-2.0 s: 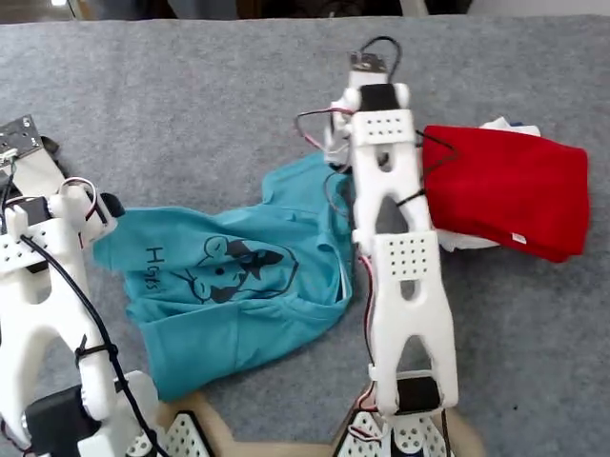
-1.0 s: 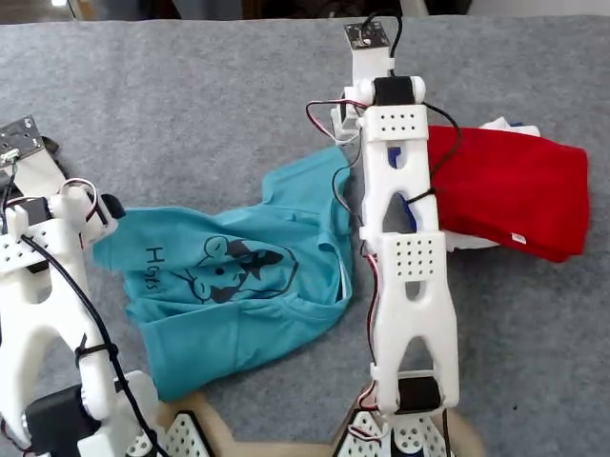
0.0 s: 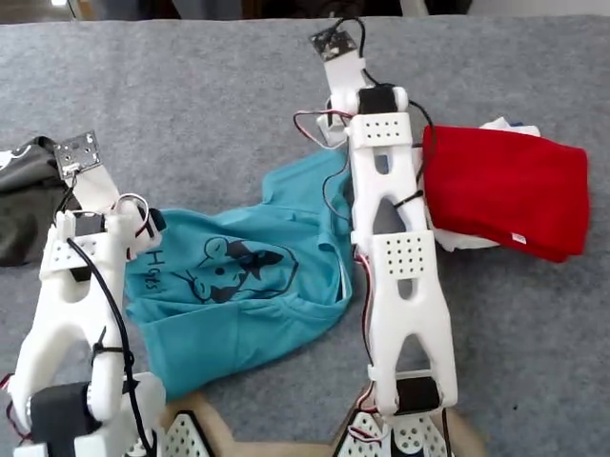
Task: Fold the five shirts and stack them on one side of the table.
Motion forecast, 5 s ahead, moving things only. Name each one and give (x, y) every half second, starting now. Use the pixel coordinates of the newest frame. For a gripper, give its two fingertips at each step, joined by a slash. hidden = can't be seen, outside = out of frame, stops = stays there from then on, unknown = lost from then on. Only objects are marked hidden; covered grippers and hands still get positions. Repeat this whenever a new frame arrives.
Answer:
teal printed T-shirt: (238, 274) (239, 275) (239, 275) (239, 275) (239, 275) (239, 275) (240, 264) (241, 252) (234, 265) (230, 274) (230, 275)
left gripper: (155, 226)/(124, 247) (159, 230)/(134, 251) (160, 231)/(136, 252) (160, 230)/(136, 251) (156, 235)/(137, 251) (150, 240)/(138, 251) (120, 227)/(110, 235) (90, 202)/(77, 211) (122, 178)/(103, 192) (150, 168)/(124, 184) (171, 179)/(137, 193)
right gripper: (333, 152)/(360, 144) (328, 164)/(354, 155) (322, 171)/(345, 161) (327, 170)/(339, 163) (328, 169)/(338, 164) (329, 169)/(338, 164) (337, 140)/(347, 135) (353, 117)/(364, 112) (375, 195)/(385, 189) (385, 241)/(395, 234) (379, 238)/(388, 232)

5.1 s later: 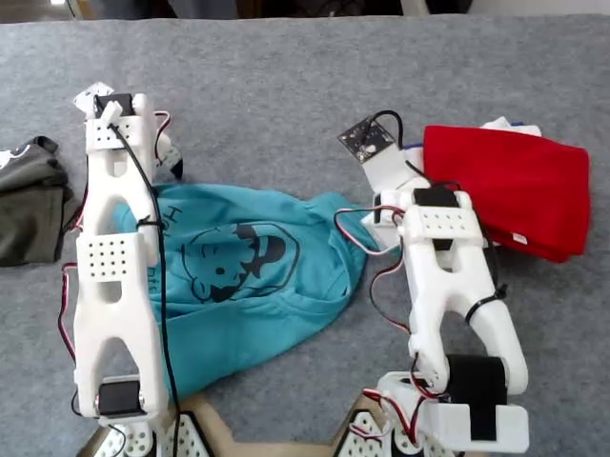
teal printed T-shirt: (230, 275) (228, 267) (226, 252) (226, 249) (226, 248) (226, 248) (226, 248) (226, 248) (226, 248) (227, 233) (243, 157)
left gripper: (175, 181)/(140, 194) (161, 162)/(137, 171) (143, 124)/(132, 130) (146, 134)/(128, 138) (159, 131)/(133, 147) (171, 128)/(143, 152) (174, 127)/(149, 151) (167, 136)/(148, 152) (154, 139)/(145, 147) (138, 118)/(129, 126) (95, 48)/(84, 59)
right gripper: (377, 238)/(387, 231) (372, 217)/(381, 210) (363, 181)/(372, 175) (361, 174)/(369, 167) (360, 173)/(368, 167) (359, 173)/(368, 167) (359, 173)/(368, 167) (359, 173)/(368, 167) (359, 172)/(368, 165) (366, 140)/(376, 134) (402, 11)/(419, 11)

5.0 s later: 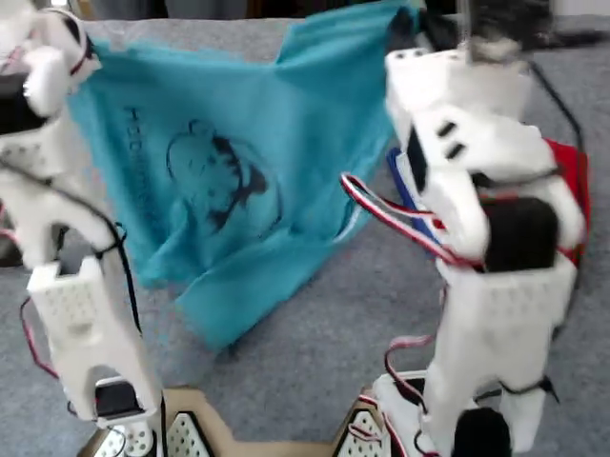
teal printed T-shirt: (243, 157) (278, 119) (274, 248) (324, 209) (319, 271) (267, 208) (260, 195) (254, 183) (256, 194) (260, 209) (264, 225)
left gripper: (95, 48)/(84, 59) (0, 46)/(0, 65) outside outside (0, 307)/(0, 322) (30, 108)/(18, 113) (64, 110)/(54, 117) (98, 113)/(89, 121) (107, 151)/(99, 159) (111, 199)/(101, 205) (114, 247)/(104, 251)
right gripper: (402, 11)/(419, 11) (526, 0)/(559, 0) (608, 38)/(608, 44) (608, 51)/(608, 57) (606, 89)/(608, 95) (422, 6)/(438, 4) (386, 18)/(400, 15) (350, 31)/(361, 25) (353, 79)/(363, 73) (364, 135)/(374, 129) (376, 191)/(386, 186)

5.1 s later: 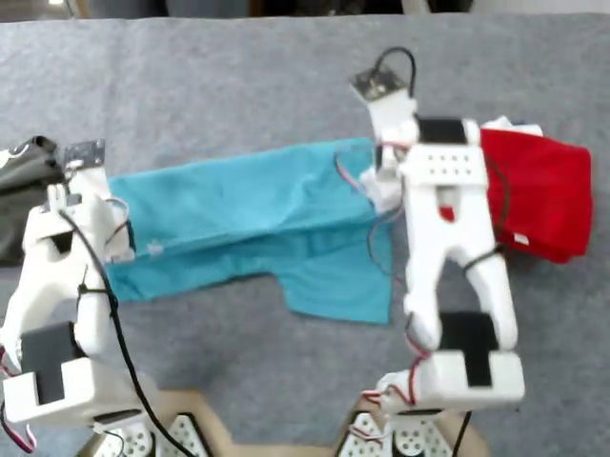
left gripper: (114, 256)/(105, 260) (115, 265)/(105, 268) (115, 273)/(105, 276) (118, 280)/(105, 283) (127, 280)/(99, 285) (113, 251)/(80, 263) (107, 212)/(78, 232) (140, 206)/(112, 227) (137, 205)/(110, 227) (130, 201)/(104, 222) (125, 199)/(99, 218)
right gripper: (378, 203)/(388, 197) (383, 223)/(392, 217) (387, 243)/(396, 237) (385, 257)/(396, 251) (373, 263)/(401, 256) (344, 249)/(376, 241) (307, 239)/(336, 229) (299, 262)/(326, 250) (322, 289)/(347, 276) (333, 225)/(359, 215) (343, 171)/(369, 165)

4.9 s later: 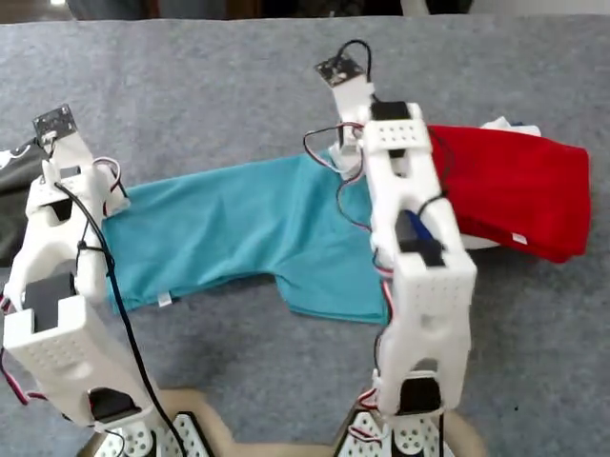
left gripper: (125, 198)/(99, 218) (127, 202)/(99, 220) (130, 206)/(98, 222) (144, 269)/(113, 279) (136, 302)/(106, 308) (97, 275)/(65, 286) (91, 224)/(62, 241) (126, 201)/(101, 220) (117, 193)/(89, 213) (112, 199)/(83, 222) (122, 229)/(98, 250)
right gripper: (341, 173)/(368, 167) (349, 164)/(375, 158) (357, 155)/(383, 149) (349, 176)/(374, 170) (347, 183)/(371, 178) (351, 169)/(377, 164) (355, 165)/(380, 160) (367, 177)/(390, 172) (383, 166)/(409, 161) (377, 185)/(400, 173) (361, 267)/(375, 244)

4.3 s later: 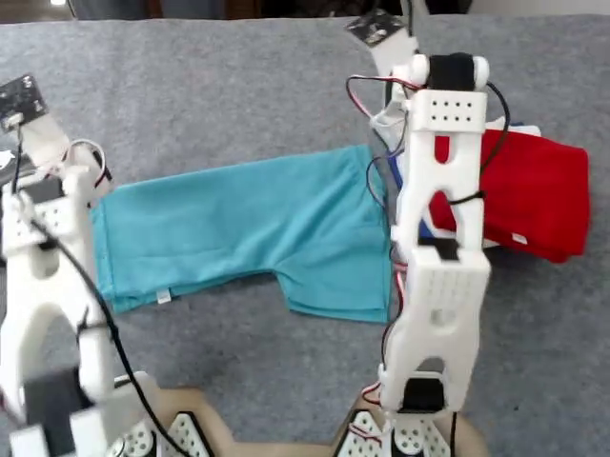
teal printed T-shirt: (256, 231) (256, 231) (256, 231) (256, 231) (256, 231) (256, 230) (252, 227) (246, 223) (243, 221) stops
left gripper: (108, 188)/(77, 210) (118, 217)/(92, 239) (128, 247)/(107, 268) (132, 259)/(112, 279) stops
right gripper: (383, 152)/(411, 145) (367, 234)/(385, 215) (351, 316)/(359, 286) (340, 348)/(345, 312) (337, 332)/(339, 298) (335, 310)/(336, 290) (332, 278)/(333, 266) (328, 236)/(329, 226) (326, 217)/(327, 204) (327, 231)/(328, 208) (315, 242)/(321, 213)

